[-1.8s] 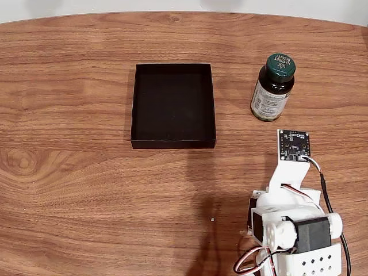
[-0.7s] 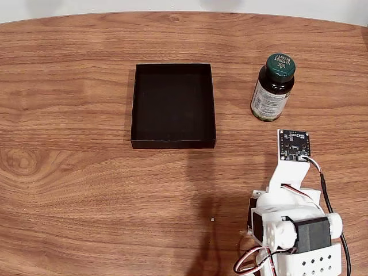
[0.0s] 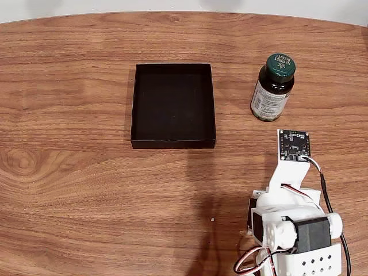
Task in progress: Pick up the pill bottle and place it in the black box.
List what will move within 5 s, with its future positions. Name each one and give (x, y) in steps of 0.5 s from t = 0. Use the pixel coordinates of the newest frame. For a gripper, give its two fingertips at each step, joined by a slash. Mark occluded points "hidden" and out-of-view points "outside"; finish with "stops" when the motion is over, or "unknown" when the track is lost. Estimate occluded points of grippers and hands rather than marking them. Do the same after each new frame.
gripper: (270, 134)/(270, 134) (270, 134)/(270, 134) (264, 134)/(264, 134) (274, 123)/(273, 129) (288, 95)/(284, 109) (311, 63)/(305, 81) (323, 62)/(312, 82) (325, 59)/(308, 78) (319, 45)/(304, 64) (311, 39)/(299, 55) (301, 38)/(291, 52)

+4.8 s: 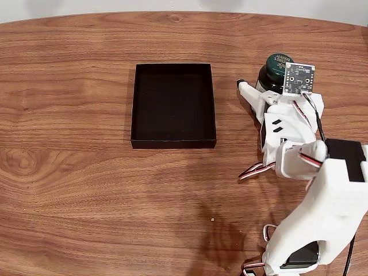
pill bottle with green cap: (273, 88) (265, 87) (256, 85) (254, 82) (248, 72) (200, 73) (169, 93) (165, 99) (166, 92) (169, 85) (168, 82)
gripper: (304, 38)/(293, 53) (296, 34)/(289, 46) (287, 35)/(281, 45) (287, 28)/(280, 39) (288, 15)/(279, 24) (229, 13)/(218, 21) (189, 34)/(180, 45) (180, 41)/(173, 52) (185, 40)/(179, 49) (191, 40)/(185, 47) (190, 42)/(183, 49)

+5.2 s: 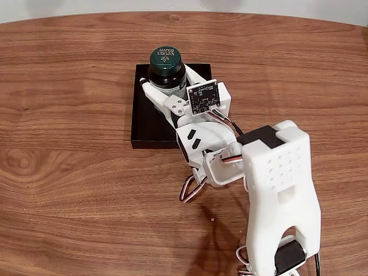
gripper: (190, 43)/(183, 49) (195, 49)/(187, 58) (197, 54)/(189, 66) (213, 51)/(204, 67) (256, 40)/(247, 55) (274, 58)/(265, 73) (284, 63)/(278, 79) (289, 92)/(290, 105) (287, 116)/(288, 119) (289, 125)/(289, 125) (290, 132)/(290, 132)

